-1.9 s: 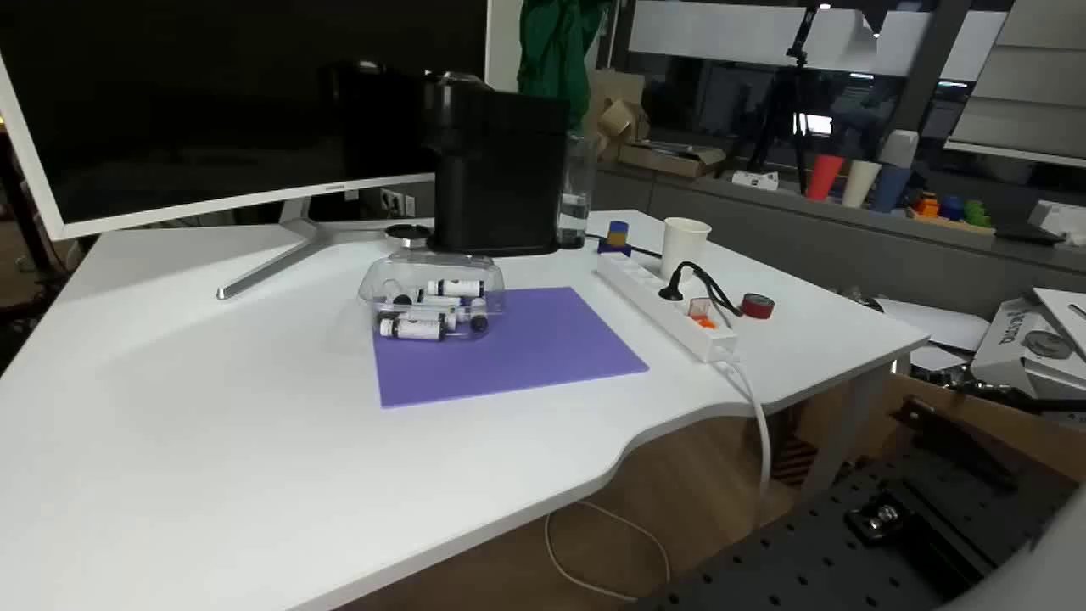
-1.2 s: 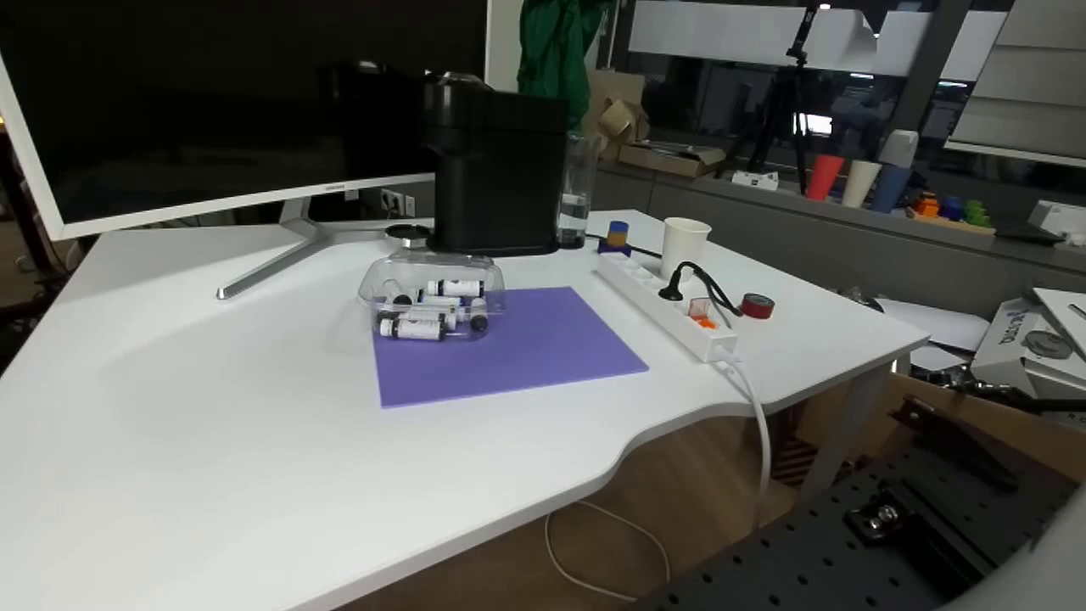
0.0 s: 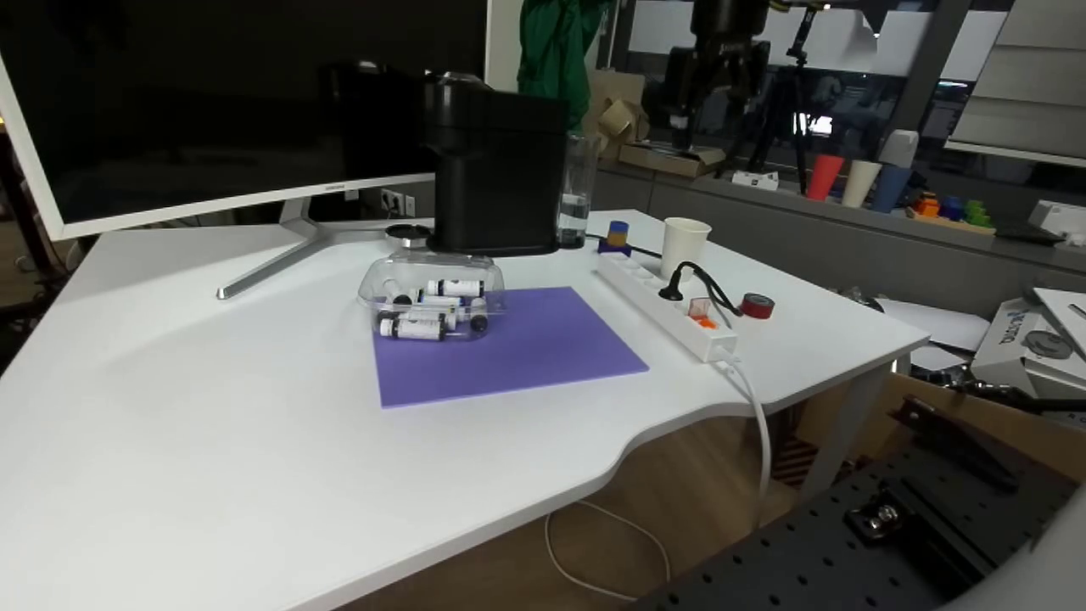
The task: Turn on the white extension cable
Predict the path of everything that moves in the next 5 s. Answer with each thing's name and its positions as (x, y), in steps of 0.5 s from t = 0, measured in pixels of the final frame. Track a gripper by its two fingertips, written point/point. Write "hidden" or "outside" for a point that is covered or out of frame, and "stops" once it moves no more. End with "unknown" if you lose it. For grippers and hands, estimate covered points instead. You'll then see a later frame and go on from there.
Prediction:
gripper: (727, 135)/(683, 148) (730, 219)/(687, 233) (727, 227)/(687, 240) (718, 268)/(700, 275) (715, 295)/(714, 295) (716, 311)/(715, 312) (716, 312)/(716, 312) (719, 311)/(718, 311) (727, 316)/(726, 316) (715, 319)/(714, 319) (700, 319)/(699, 320)

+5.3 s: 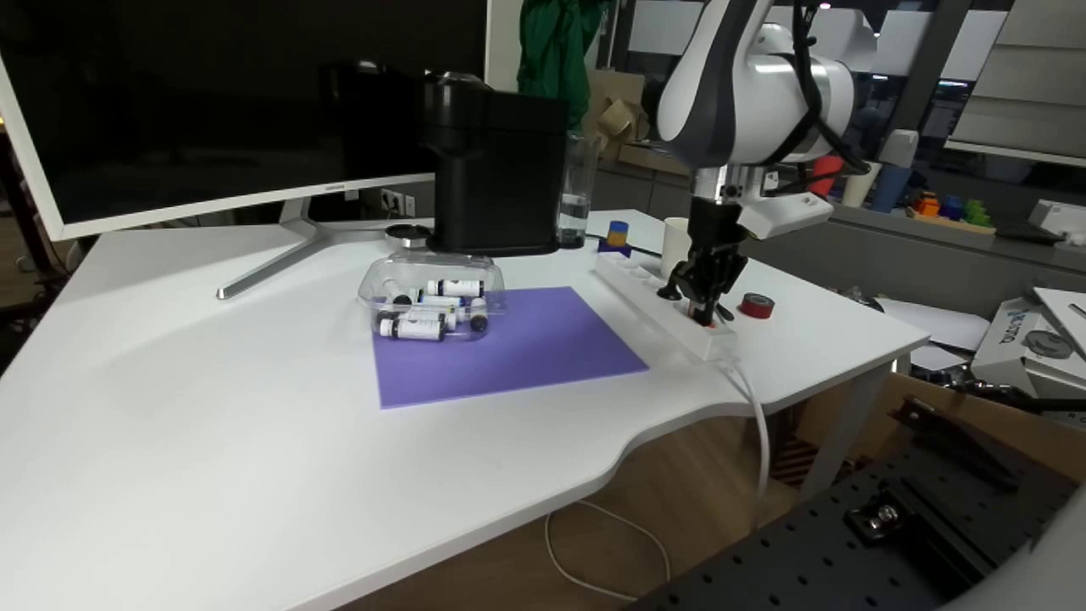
white power strip: (662, 305) (668, 304) (680, 304) (688, 304) (692, 304) (695, 305) (695, 305) (692, 305) (695, 305) (708, 307) (711, 307)
white paper cup: (684, 248) (684, 248) (684, 248) (684, 248) (685, 248) (687, 248) (687, 248) (687, 248) (689, 248) (706, 249) (710, 249)
black power plug: (670, 289) (675, 287) (688, 287) (696, 287) (699, 287) (704, 289) (703, 289) (701, 289) (702, 289) (715, 289) (718, 290)
gripper: (702, 319)/(702, 320) (706, 319)/(705, 319) (722, 319)/(721, 319) (727, 318)/(726, 318) (728, 319)/(728, 318) (733, 320)/(733, 320) (733, 319)/(733, 319) (730, 320)/(730, 320) (731, 321)/(730, 321) (736, 322)/(736, 321) (739, 322)/(739, 322)

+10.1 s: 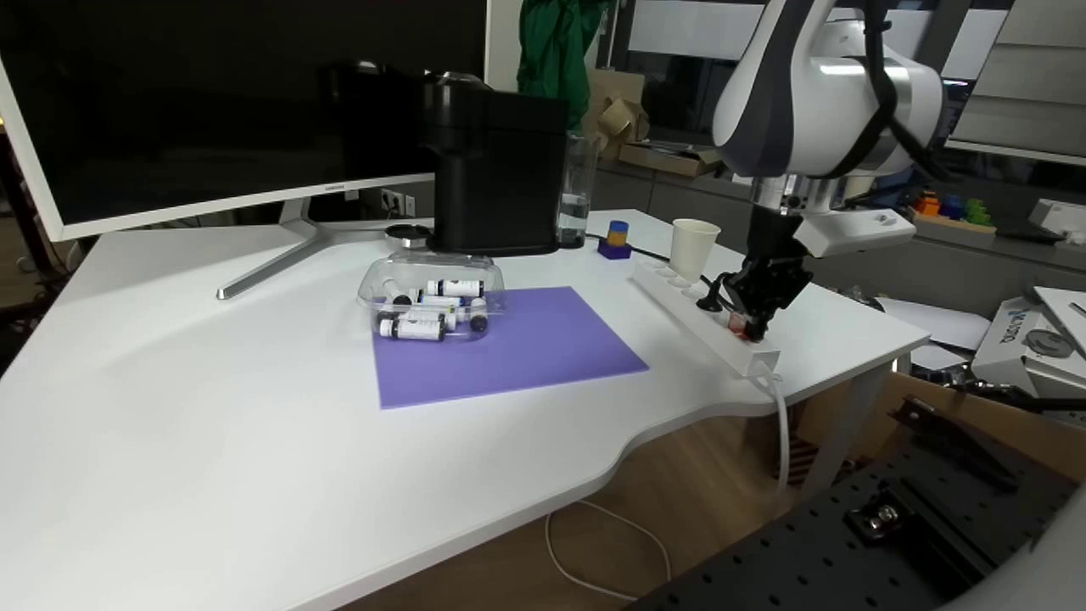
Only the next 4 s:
gripper: (754, 332)/(753, 332) (742, 331)/(742, 331) (746, 331)/(746, 331) (753, 331)/(753, 331) (750, 331)/(750, 331) (750, 332)/(750, 332) (750, 332)/(750, 332) (740, 322)/(739, 322) (756, 228)/(738, 234)

